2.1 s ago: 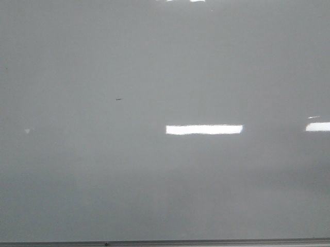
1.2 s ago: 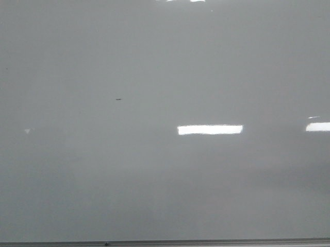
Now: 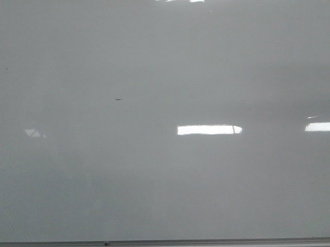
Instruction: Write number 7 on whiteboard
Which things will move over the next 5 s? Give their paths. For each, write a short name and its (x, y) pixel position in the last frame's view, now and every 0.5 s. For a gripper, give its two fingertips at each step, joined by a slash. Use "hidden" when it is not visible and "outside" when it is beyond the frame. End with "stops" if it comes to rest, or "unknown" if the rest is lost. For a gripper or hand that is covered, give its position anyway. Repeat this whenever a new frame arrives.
black whiteboard marker with taped red piece: hidden hidden hidden hidden hidden hidden hidden (16, 11) (30, 22) (48, 21) (96, 19)
left gripper: outside outside outside outside outside outside outside (32, 40)/(19, 34) (47, 54)/(32, 45) (46, 51)/(30, 43) (43, 41)/(26, 34)

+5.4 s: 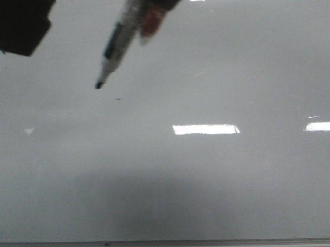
black whiteboard marker with taped red piece: (130, 18) (200, 34) (183, 36) (167, 38) (184, 60) (144, 100) (71, 48) (51, 57) (31, 66) hidden hidden
left gripper: (41, 33)/(23, 28) outside outside outside outside outside outside outside (14, 119)/(4, 109) outside outside
right gripper: (160, 4)/(148, 0) (216, 27)/(210, 16) (196, 29)/(191, 19) (176, 32)/(171, 23) (194, 56)/(188, 46) (156, 96)/(148, 84) (98, 36)/(82, 22) outside outside outside outside

